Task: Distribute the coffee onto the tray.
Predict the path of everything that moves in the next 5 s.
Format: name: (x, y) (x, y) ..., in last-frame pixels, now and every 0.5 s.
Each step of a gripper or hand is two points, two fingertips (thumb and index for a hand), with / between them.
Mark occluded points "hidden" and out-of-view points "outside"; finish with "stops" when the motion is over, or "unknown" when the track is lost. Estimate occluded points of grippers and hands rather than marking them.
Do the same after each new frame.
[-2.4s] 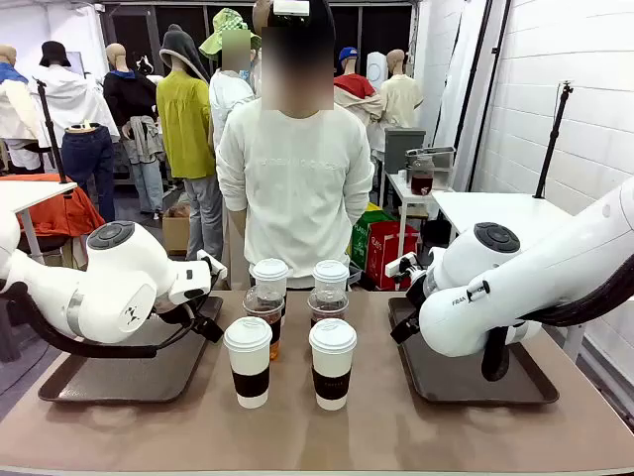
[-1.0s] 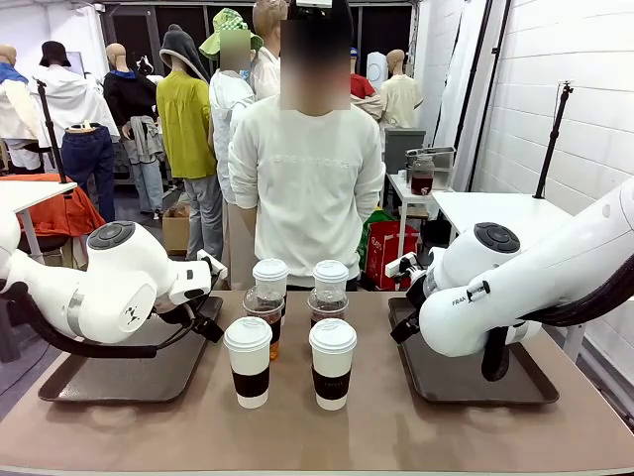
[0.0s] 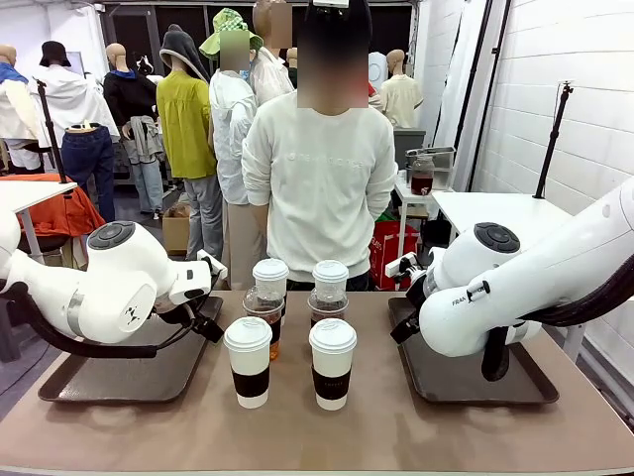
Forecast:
hand on the left: outside outside outside outside outside outside outside outside (270, 285)/(261, 296) (278, 287)/(258, 297) (285, 290)/(256, 298)
robot's left gripper: (223, 345)/(195, 327) (223, 342)/(196, 324) (222, 305)/(193, 287) (220, 277)/(191, 258) (213, 268)/(186, 249) (203, 244)/(182, 224) stops
robot's right gripper: (424, 322)/(396, 340) (423, 320)/(396, 338) (422, 290)/(394, 308) (433, 256)/(406, 275) (433, 250)/(412, 268) (445, 229)/(428, 247) stops

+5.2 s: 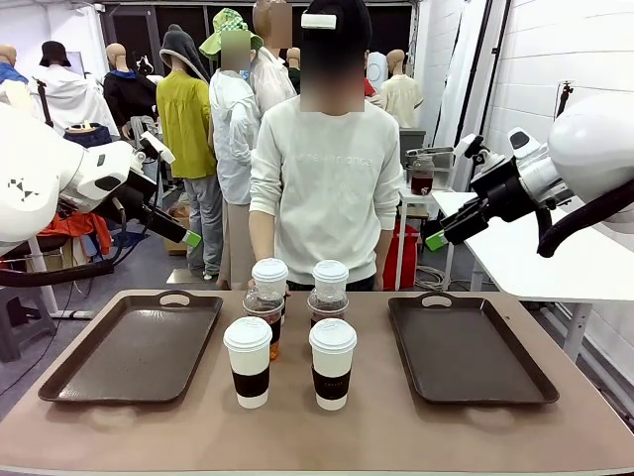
white lidded coffee cup: (271, 293) (231, 281) (190, 269) (150, 258) (134, 276) (118, 294) (102, 312) stops
hand on the left: (288, 291)/(255, 298) (249, 279)/(215, 285) (210, 267)/(176, 271) (170, 255)/(137, 257) (167, 267)/(141, 263) (164, 279)/(145, 270) (161, 292)/(150, 277) (206, 287)/(195, 282) (250, 283)/(239, 288) (275, 281)/(265, 291) (274, 280)/(266, 289)
robot's right gripper: (443, 227)/(429, 243) (436, 229)/(425, 247) (419, 240)/(420, 263) (417, 269)/(419, 289) (419, 269)/(420, 289) (412, 272)/(413, 294) (396, 297)/(399, 320) (379, 316)/(384, 339) (366, 311)/(370, 333) (363, 311)/(367, 332) (359, 314)/(363, 336)

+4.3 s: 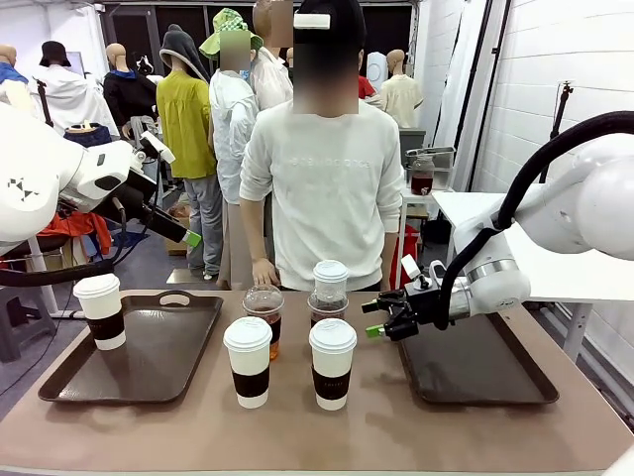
white lidded coffee cup: (330, 294) (330, 294) (330, 294) (330, 294) (330, 294) (330, 294) (330, 294) (318, 280) (273, 272) (211, 275) (149, 277)
hand on the left: (276, 281)/(266, 292) (272, 281)/(264, 290) (280, 277)/(274, 287) (291, 272)/(287, 283) (302, 269)/(300, 283) (315, 277)/(308, 296) (321, 281)/(312, 300) (314, 270)/(309, 286) (275, 263)/(269, 277) (219, 265)/(206, 277) (163, 267)/(143, 277)
hand on the right: (381, 297)/(384, 307) (377, 294)/(380, 305) (372, 293)/(375, 303) stops
robot's right gripper: (363, 311)/(367, 332) (362, 312)/(366, 333) (354, 317)/(357, 338) (344, 316)/(347, 338) (337, 318)/(341, 339) (330, 320)/(334, 341) (328, 321)/(332, 341) (327, 318)/(329, 337) (321, 317)/(322, 335) stops

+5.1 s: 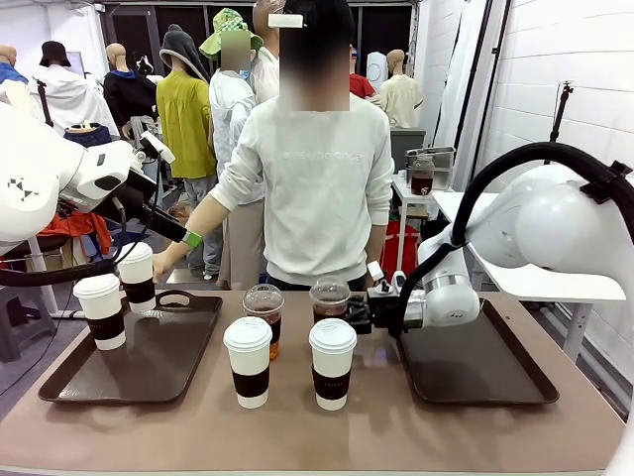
white lidded coffee cup: (332, 364) (332, 364) (332, 364) (332, 364) (332, 364) (332, 364) (332, 364) (332, 364) (334, 349) (327, 285) (246, 269)
clear cup of iced drink: (330, 313) (362, 279) (407, 273) (421, 276) (424, 281) (423, 287) (420, 289) stops
hand on the left: (152, 268)/(131, 277) (157, 275)/(142, 271) (256, 281)/(244, 285) (274, 286)/(263, 293) (268, 289)/(258, 297) (276, 290)/(263, 300) (326, 296)/(294, 320) (342, 347)/(301, 375) (359, 347)/(322, 369) (347, 276)/(320, 300) (265, 265)/(233, 277)
hand on the right: (368, 292)/(371, 301) (372, 292)/(375, 302) (377, 294)/(380, 304) (379, 295)/(382, 305) (378, 296)/(381, 305) (372, 295)/(375, 304) (367, 290)/(369, 298) (361, 276)/(363, 287) (361, 270)/(363, 281) (363, 279)/(365, 290) (366, 287)/(369, 297)
robot's right gripper: (322, 311)/(323, 325) (355, 271)/(354, 282) (401, 268)/(401, 279) (417, 274)/(418, 287) (417, 277)/(418, 289) (415, 285)/(416, 296) (413, 286)/(414, 297) (411, 290)/(413, 301) (412, 290)/(414, 301) (415, 290)/(417, 301) (425, 293)/(427, 303)

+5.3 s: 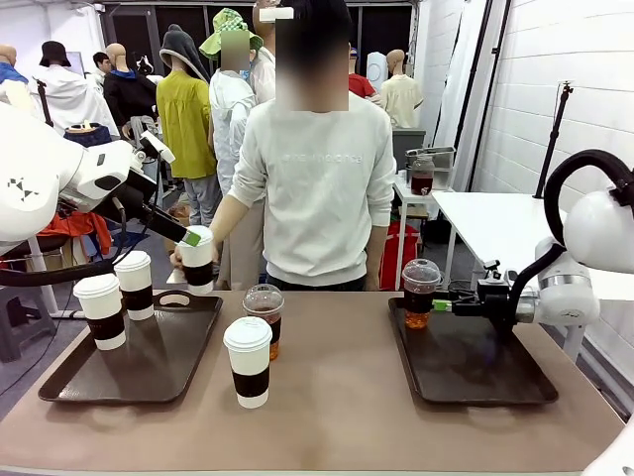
white lidded coffee cup: (197, 260) (184, 288) stops
hand on the left: (216, 258)/(180, 264) (202, 289)/(166, 289) (220, 284)/(201, 268) (263, 273)/(249, 272) (281, 272)/(271, 279) (271, 282)/(261, 288) (261, 288)/(253, 297) (258, 289)/(249, 298) stops
hand on the right: (368, 292)/(371, 301) (372, 291)/(375, 300) (378, 293)/(381, 302) (380, 295)/(383, 305) (379, 296)/(382, 306) (373, 295)/(376, 304) (363, 289)/(366, 297) (359, 248)/(363, 257) (355, 208)/(361, 217) (314, 252)/(321, 263) (274, 310)/(274, 342)
robot's right gripper: (434, 297)/(435, 305) (439, 298)/(439, 306) (438, 298)/(439, 306) (442, 297)/(442, 306) (443, 307)/(446, 317) (431, 317)/(439, 332) (413, 319)/(419, 338) (388, 319)/(393, 339) (367, 319)/(371, 338) (350, 319)/(352, 337) (326, 317)/(327, 335)

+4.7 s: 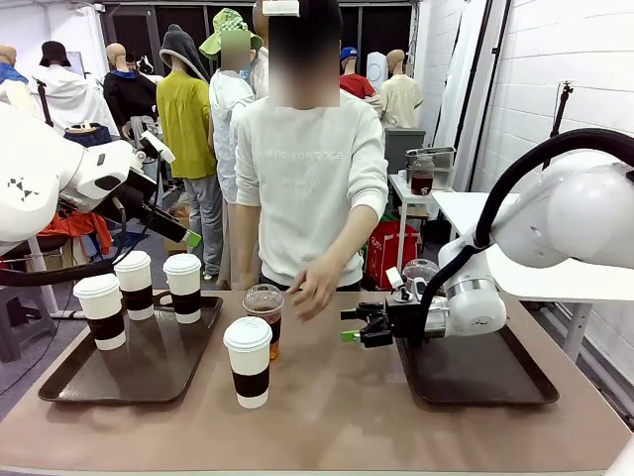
white lidded coffee cup: (250, 362) (250, 362) (250, 362) (270, 300) (258, 265) (224, 247) (190, 229) (114, 296) (85, 332) (82, 336) (82, 336)
hand on the left: (255, 290)/(246, 298) (254, 284)/(247, 292) (253, 282)/(247, 290) (258, 257)/(247, 264) (248, 237)/(229, 243) (228, 220)/(197, 224) (208, 203)/(166, 206) (135, 267)/(80, 272) (108, 307)/(52, 312) (186, 277)/(154, 283) (286, 232)/(284, 241)
hand on the right: (287, 292)/(294, 303) (266, 322)/(261, 368) (247, 346)/(242, 373) (276, 279)/(266, 308) (292, 250)/(283, 278) (300, 247)/(296, 271) (308, 244)/(308, 265) (357, 273)/(360, 285) (363, 279)/(369, 290) (369, 281)/(374, 292) (378, 285)/(382, 295)
robot's right gripper: (340, 317)/(341, 335) (327, 317)/(328, 336) (349, 317)/(349, 334) (357, 318)/(359, 335) (357, 318)/(359, 335) (357, 318)/(359, 335) (352, 320)/(354, 337) (327, 327)/(327, 345) (309, 327)/(308, 347) (301, 317)/(299, 337) (294, 315)/(290, 333)

